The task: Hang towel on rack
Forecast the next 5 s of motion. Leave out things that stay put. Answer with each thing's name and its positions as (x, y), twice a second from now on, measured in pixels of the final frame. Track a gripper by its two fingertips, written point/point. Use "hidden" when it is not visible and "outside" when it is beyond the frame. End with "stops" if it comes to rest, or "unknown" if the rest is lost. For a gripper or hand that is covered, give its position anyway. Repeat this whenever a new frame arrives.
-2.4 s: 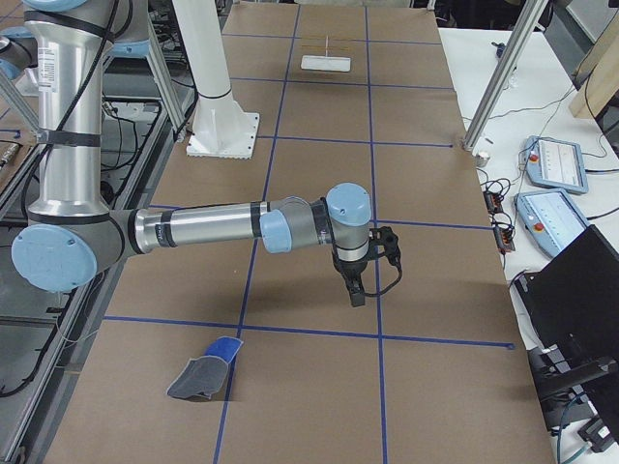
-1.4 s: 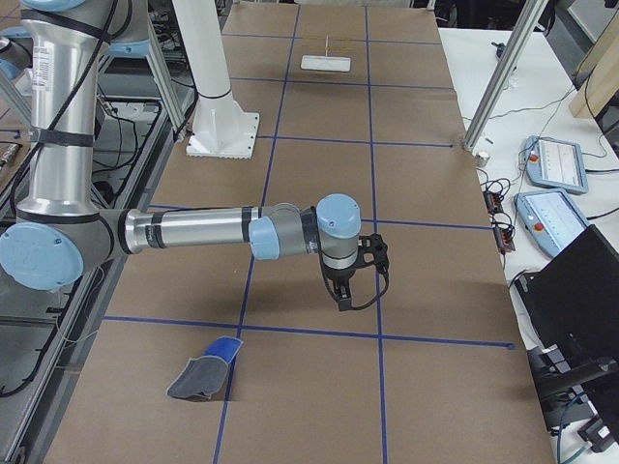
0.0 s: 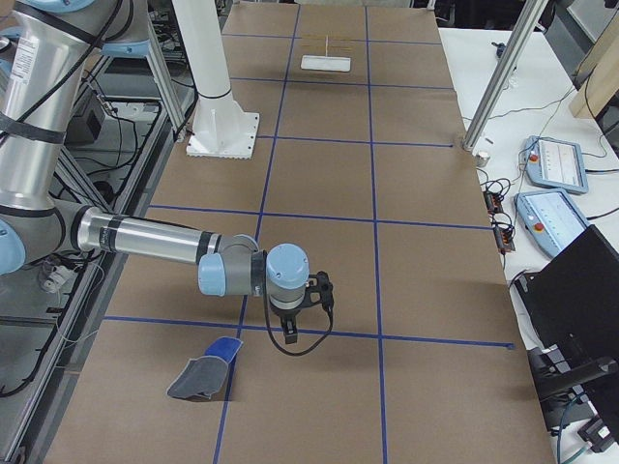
grey and blue towel: (205, 370) (205, 370) (205, 370) (205, 370) (205, 370) (205, 370) (205, 370) (231, 372) (267, 336) (310, 267) (351, 198)
robot's left gripper: outside outside outside outside outside outside outside outside outside (350, 0)/(352, 3) (366, 11)/(372, 11)
robot's right gripper: (283, 303)/(289, 335) (256, 336)/(269, 366) (240, 340)/(258, 368) (221, 352)/(241, 376) (211, 358)/(229, 381) (208, 361)/(225, 382) (207, 365)/(223, 385) (226, 373)/(227, 374) (296, 338)/(297, 339) (340, 264)/(341, 265) (356, 184)/(356, 186)

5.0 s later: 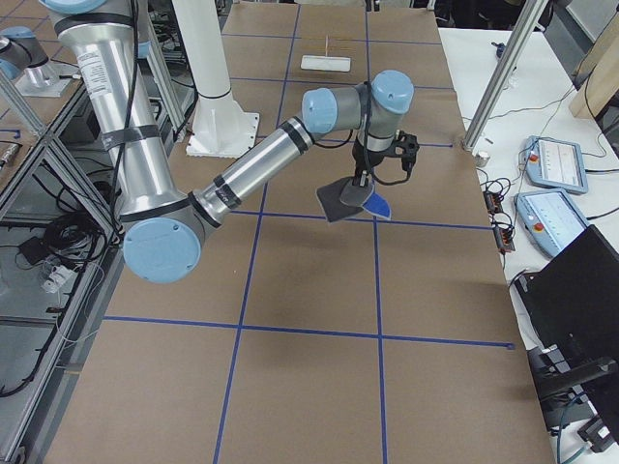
grey and blue towel: (351, 200) (356, 152) (363, 133) (369, 118) (375, 102) (374, 97) (371, 95) (368, 93) (368, 91) stops
robot's left gripper: (365, 10)/(372, 11) (371, 31)/(380, 29) (366, 58)/(377, 51) (359, 70)/(378, 58) (345, 74)/(366, 63) (334, 81)/(356, 71) (335, 82)/(357, 70) (338, 79)/(360, 67) (340, 79)/(360, 66) (343, 78)/(359, 69) (351, 75)/(352, 74)
robot's right gripper: (355, 187)/(355, 188) (360, 134)/(360, 135) (365, 116)/(364, 117) (373, 95)/(373, 96) (379, 82)/(378, 83) (379, 78)/(378, 79) (375, 74)/(374, 75) (370, 72)/(369, 73) (367, 68)/(366, 69) stops

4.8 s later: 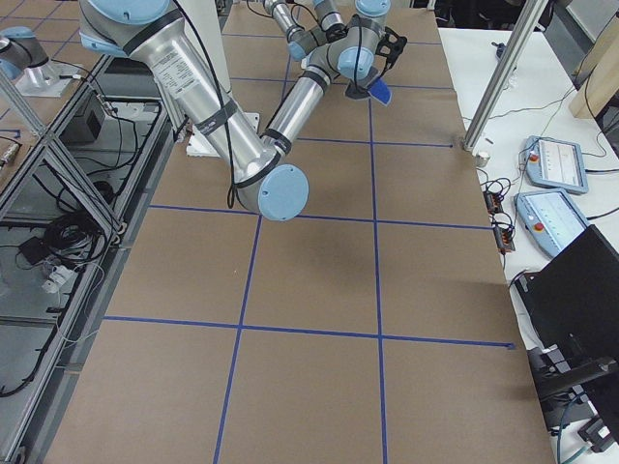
grey and blue towel: (367, 87) (359, 89) (352, 91) (353, 83) (353, 73) (350, 62) (346, 53) (342, 45) (340, 42) (340, 45) (340, 48)
robot's left gripper: (349, 76)/(354, 73) (353, 74)/(354, 73) (358, 72)/(358, 72) (357, 73)/(357, 72) (358, 57)/(358, 57) (350, 38)/(350, 38) (345, 21)/(345, 21) (342, 17)/(342, 17) stops
robot's right gripper: (365, 66)/(364, 67) (364, 67)/(362, 71) (369, 63)/(358, 86) (372, 74)/(361, 99) (373, 89)/(364, 114) (378, 104)/(368, 129) (383, 113)/(373, 138) (384, 112)/(373, 137) (384, 111)/(373, 137) (385, 114)/(374, 139) (386, 134)/(377, 159)

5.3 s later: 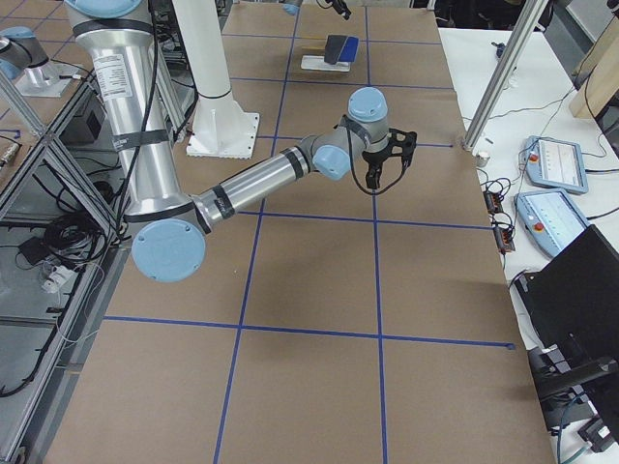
robot's left gripper: (346, 14)/(344, 18) (360, 8)/(359, 18) outside/(364, 5) outside/(353, 0) outside/(345, 2) stops
robot's right gripper: (383, 156)/(377, 182) (369, 203)/(369, 231) (350, 249)/(354, 278) (342, 274)/(349, 303) (348, 265)/(359, 295) (347, 261)/(361, 290) (349, 258)/(364, 287) (349, 260)/(364, 289) (349, 254)/(364, 283) (342, 256)/(356, 285) (336, 251)/(346, 282)

